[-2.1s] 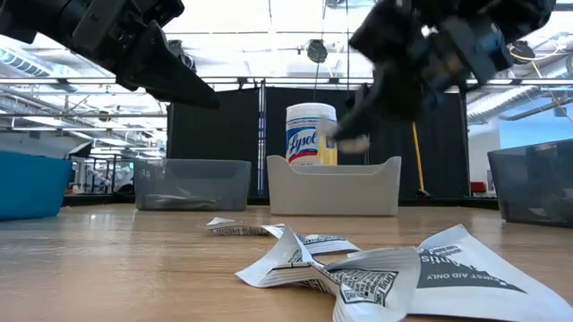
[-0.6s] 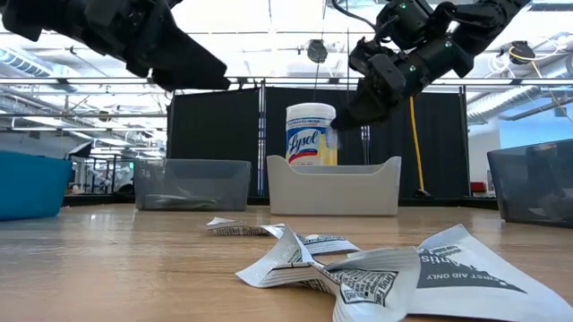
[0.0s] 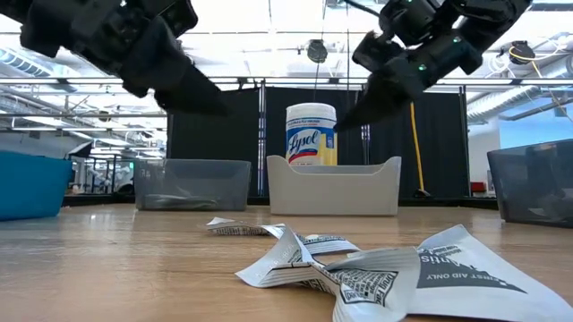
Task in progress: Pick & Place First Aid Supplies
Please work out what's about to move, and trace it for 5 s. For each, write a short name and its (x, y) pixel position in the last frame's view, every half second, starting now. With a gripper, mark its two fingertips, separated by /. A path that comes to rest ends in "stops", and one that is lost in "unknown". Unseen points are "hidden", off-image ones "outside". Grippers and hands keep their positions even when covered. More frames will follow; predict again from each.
crumpled white printed packet: (240, 228) (240, 228) (240, 228) (241, 222) (229, 184) (174, 118) (121, 101) (74, 101) (28, 97) hidden hidden
robot's left gripper: (230, 109)/(220, 93) (263, 173)/(245, 166) (254, 225)/(231, 231) (237, 233)/(227, 237) (232, 198)/(232, 198) (168, 130)/(167, 130) (127, 108)/(126, 108) (60, 112)/(58, 112) outside outside outside
robot's right gripper: (336, 132)/(334, 135) (362, 140)/(350, 141) (388, 111)/(374, 114) (410, 96)/(399, 99) (418, 90)/(405, 93) stops

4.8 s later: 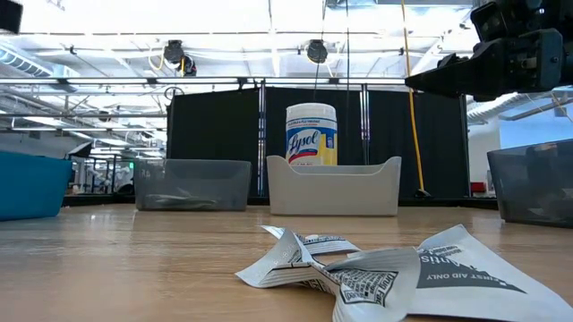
white and grey antiseptic packet: (462, 277) (462, 277) (462, 277) (462, 277) (462, 277) (462, 277) (462, 277) (462, 277) (458, 276) (448, 273) (437, 270)
twisted white Drug Facts packet: (331, 277) (331, 277) (331, 277) (331, 277) (331, 277) (331, 277) (331, 277) (331, 277) (328, 278) (321, 279) (314, 280)
robot's left gripper: outside outside outside outside (140, 29)/(144, 27) (158, 27)/(163, 23) (155, 37)/(159, 31) (157, 34)/(161, 26) stops
robot's right gripper: (418, 86)/(405, 89) (418, 86)/(406, 89) (418, 87)/(406, 90) (418, 82)/(405, 87) (423, 45)/(400, 60) (435, 26)/(382, 56) (476, 73)/(374, 109) (466, 195)/(367, 193) (444, 258)/(372, 245) (467, 269)/(397, 267) (453, 284)/(412, 281)

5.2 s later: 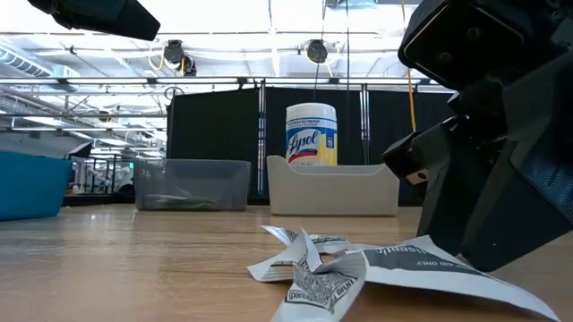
white and grey antiseptic packet: (433, 269) (433, 270) (433, 271) (420, 236) (398, 177) (363, 116) (319, 106) (324, 145) hidden hidden hidden
robot's left gripper: (157, 34)/(161, 26) (157, 34)/(161, 26) (157, 34)/(161, 27) (157, 34)/(161, 27) (157, 34)/(161, 27) (157, 33)/(161, 27) (157, 33)/(161, 27) (157, 33)/(161, 27) (158, 33)/(161, 27) (216, 48)/(212, 26) (290, 104)/(290, 82)
robot's right gripper: (450, 284)/(416, 282) (445, 271)/(398, 285) (420, 269)/(390, 281) (396, 276)/(393, 277) (387, 267)/(387, 268) (354, 126)/(354, 126) (333, 104)/(333, 104) (340, 138)/(340, 138) (347, 159)/(349, 158) (337, 112)/(338, 111) (421, 55)/(408, 59)

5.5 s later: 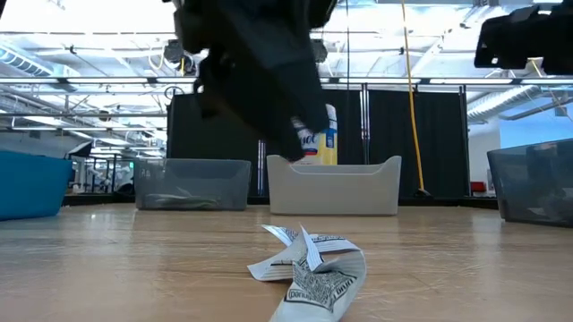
bent white and red packet: (312, 241) (309, 241) (308, 240) (315, 236) (322, 233) (307, 233) (220, 193) hidden hidden hidden hidden
robot's left gripper: (302, 150)/(322, 124) (278, 216)/(297, 202) (291, 246)/(316, 232) (272, 259)/(294, 255) (250, 262)/(257, 265) (246, 261)/(246, 261) (201, 200)/(201, 200) (99, 122)/(99, 122) (7, 89)/(7, 89) outside outside
robot's right gripper: (505, 41)/(479, 45) (520, 19)/(477, 31) (522, 18)/(475, 31) (522, 19)/(476, 33) (522, 19)/(476, 33) (521, 20)/(476, 33) (521, 23)/(476, 35) stops

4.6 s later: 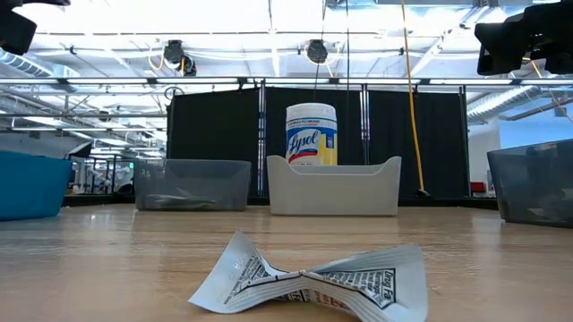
twisted white Drug Facts packet: (312, 282) (312, 282) (312, 282) (312, 282) (312, 282) (312, 282) (312, 282) (312, 282) (312, 282) (311, 279) (302, 249)
robot's left gripper: outside outside (73, 92)/(66, 72) (194, 12)/outside (266, 106)/(242, 70) (270, 168)/(234, 139) (269, 182)/(234, 162) (267, 219)/(230, 210) (264, 229)/(225, 222) (260, 253)/(224, 254) (249, 259)/(248, 260)

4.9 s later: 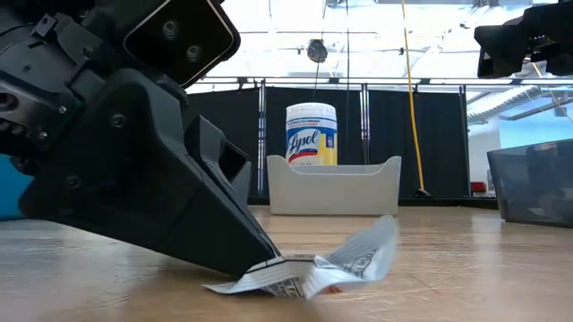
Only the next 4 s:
twisted white Drug Facts packet: (308, 267) (278, 178) (248, 88) (145, 104) (63, 133) (27, 147) hidden hidden hidden
robot's left gripper: (248, 261)/(246, 262) (285, 192)/(285, 192) (234, 86)/(234, 86) (131, 109)/(131, 109) (48, 130)/(48, 130) outside outside outside (75, 44)/(73, 30)

